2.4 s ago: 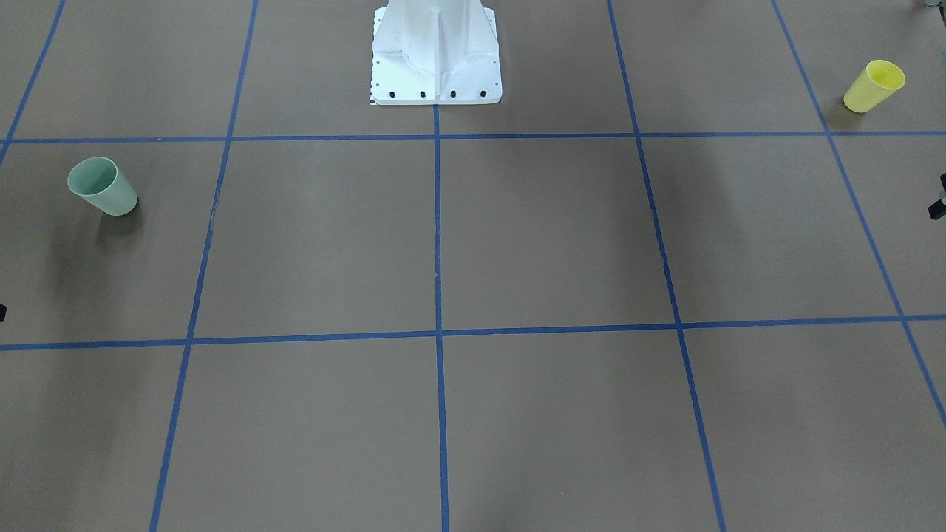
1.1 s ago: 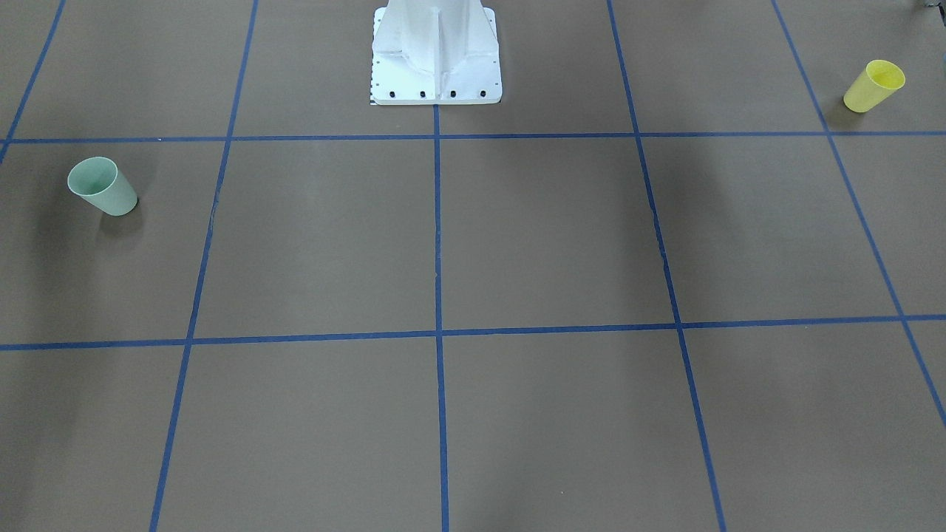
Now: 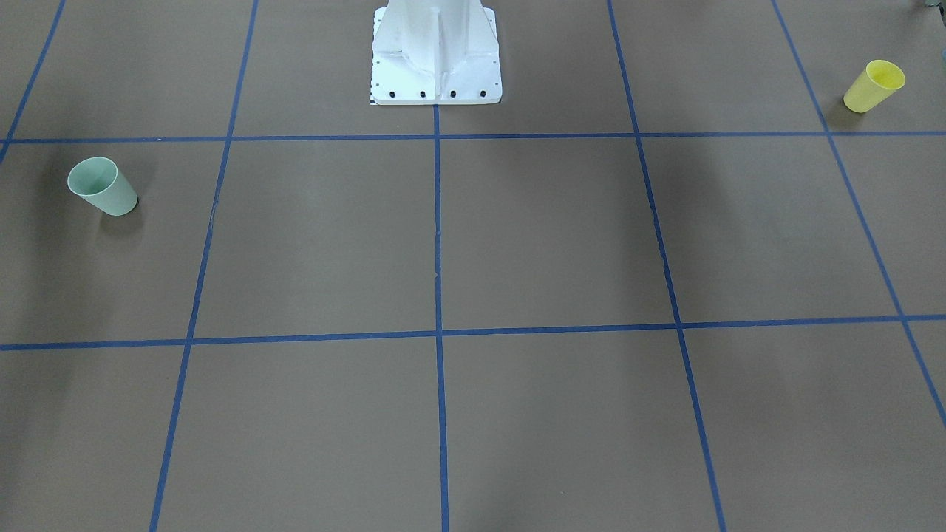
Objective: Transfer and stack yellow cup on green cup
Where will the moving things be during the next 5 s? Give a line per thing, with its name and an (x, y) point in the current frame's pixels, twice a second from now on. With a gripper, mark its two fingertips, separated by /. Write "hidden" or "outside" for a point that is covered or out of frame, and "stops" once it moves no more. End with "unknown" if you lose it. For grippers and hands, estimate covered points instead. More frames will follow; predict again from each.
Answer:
robot's left gripper: outside outside outside/(926, 175) outside/(920, 153) (914, 151)/(885, 179) (910, 144)/(890, 182) (909, 110)/(905, 155) (868, 88)/(882, 130) (858, 81)/(884, 116) (849, 75)/(877, 107) (854, 73)/(883, 104)
robot's right gripper: outside outside outside outside outside (2, 244)/outside (43, 239)/outside (61, 243)/(4, 259) (66, 244)/(10, 260) (71, 244)/(15, 259) (75, 242)/(20, 258)

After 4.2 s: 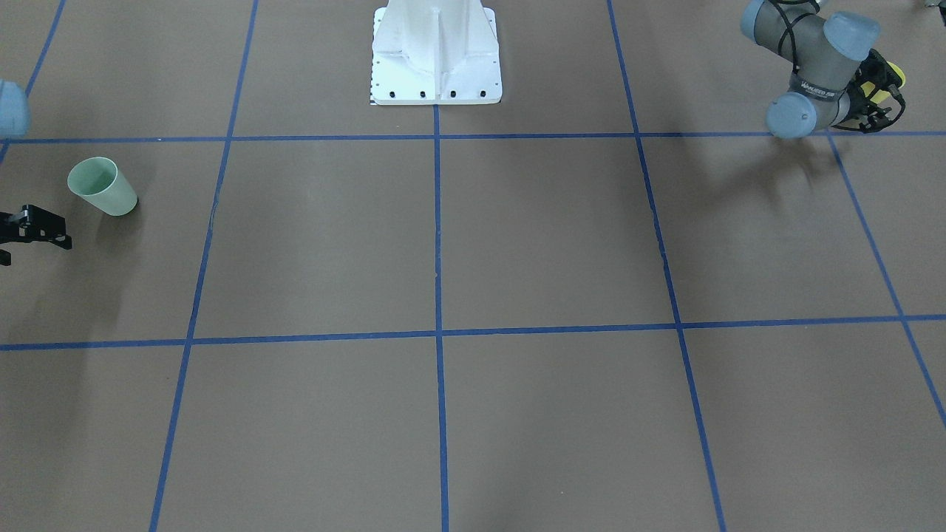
yellow cup: (874, 86) (877, 86) (880, 86) (888, 86) (909, 86) (927, 93) (927, 172) (872, 260) (762, 321) (653, 377) (539, 320)
robot's left gripper: (857, 79)/(884, 111) (848, 73)/(876, 104) (859, 75)/(887, 105) (871, 78)/(892, 99) (901, 65)/(918, 90) (929, 85)/(939, 114) (932, 172)/(928, 204) (933, 295)/(911, 326) (851, 376)/(810, 396) (663, 391)/(616, 388) (523, 341)/(485, 320)
robot's right gripper: (69, 244)/(13, 259) (72, 244)/(16, 259) (76, 241)/(21, 258) (78, 240)/(23, 256) (79, 238)/(24, 255) (81, 239)/(26, 257) (83, 237)/(28, 255) (84, 248)/(29, 266) (101, 265)/(44, 285) (157, 290)/(97, 310) (232, 283)/(173, 302)

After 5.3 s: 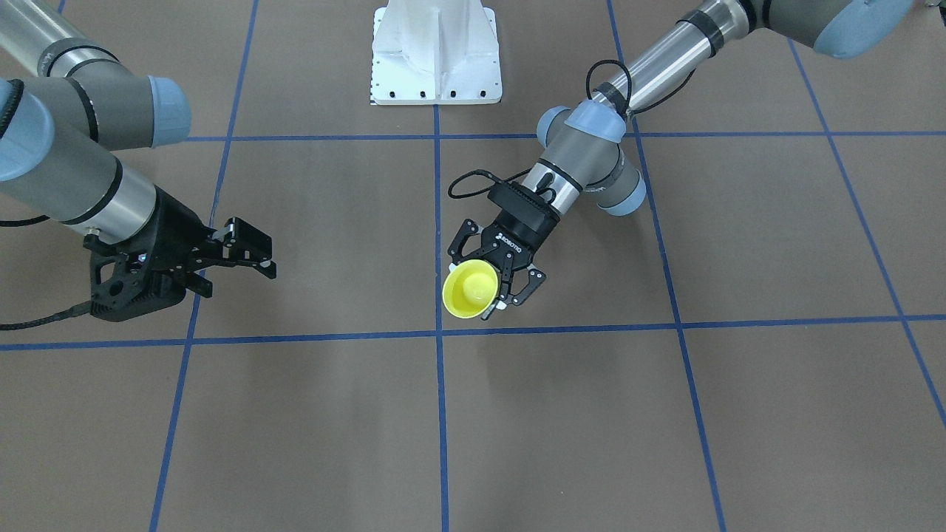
yellow cup: (473, 287) (444, 261) (414, 235) (399, 219) (389, 209) (385, 205) (384, 202) (384, 195) (383, 188) (352, 195) (301, 214)
robot's left gripper: (479, 317)/(446, 291) (439, 293)/(409, 264) (418, 268)/(391, 238) (403, 249)/(378, 220) (394, 239)/(367, 210) (390, 235)/(363, 206) (388, 234)/(361, 204) (387, 232)/(360, 202) (387, 222)/(352, 182) (392, 217)/(355, 174) (393, 214)/(356, 171)
robot's right gripper: (275, 273)/(217, 291) (337, 257)/(279, 273) (369, 235)/(313, 253) (387, 216)/(333, 236) (395, 205)/(344, 224) (391, 200)/(341, 220) (390, 194)/(347, 212) (377, 197)/(361, 204) (373, 196)/(364, 199) (355, 199)/(353, 200) (287, 222)/(284, 223)

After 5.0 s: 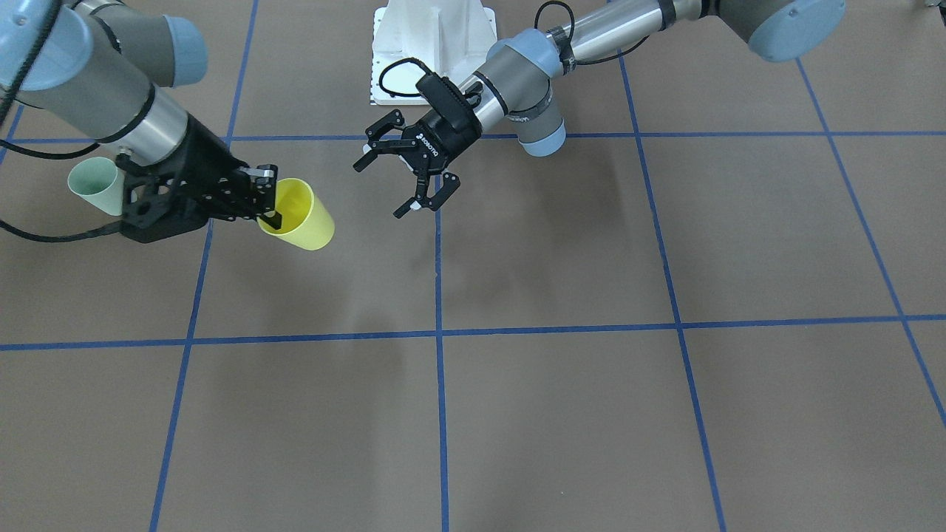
yellow cup: (299, 214) (184, 193) (80, 172) (69, 167) (70, 164) (71, 160) (75, 161) (88, 172) (96, 179) stops
robot's left gripper: (393, 214)/(356, 171) (404, 227)/(363, 186) (439, 265)/(391, 230) (447, 274)/(398, 241) (448, 275)/(399, 241) (447, 274)/(398, 240) (447, 274)/(398, 240) (449, 276)/(400, 243) (540, 341)/(486, 317) (681, 421)/(616, 410) (794, 426)/(727, 424)
robot's right gripper: (281, 223)/(279, 224) (137, 214)/(134, 214) (62, 171)/(59, 171) (54, 165)/(51, 165) (59, 160)/(57, 159) (58, 159)/(55, 159) (55, 156)/(53, 156) (70, 162)/(52, 157) (83, 178)/(34, 170) (64, 215)/(12, 206) (36, 246)/outside

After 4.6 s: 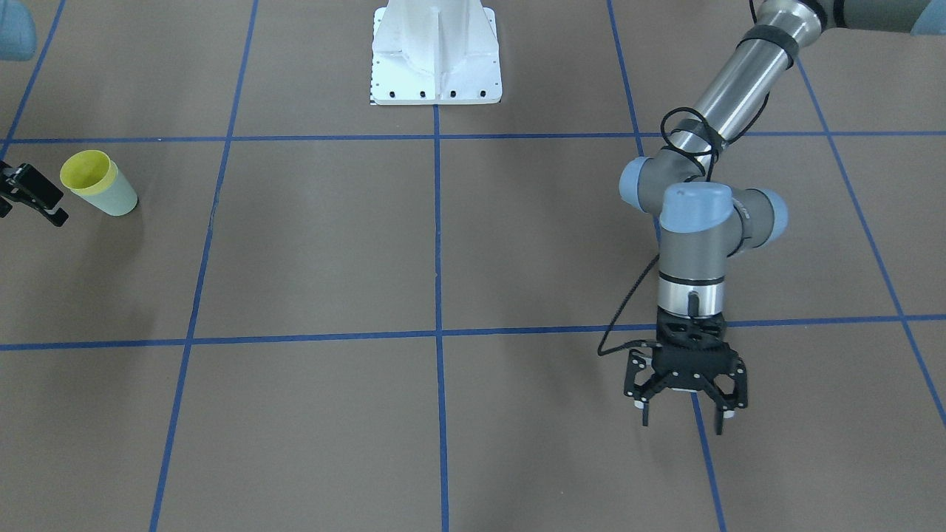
robot's left gripper: (713, 431)/(647, 422) (815, 420)/(747, 420) (905, 381)/(844, 379) outside/(936, 308) outside outside outside outside outside/(940, 223) outside/(934, 214) outside/(931, 197)
robot's right gripper: (62, 222)/(9, 214) (16, 250)/outside outside outside outside outside outside outside outside outside outside

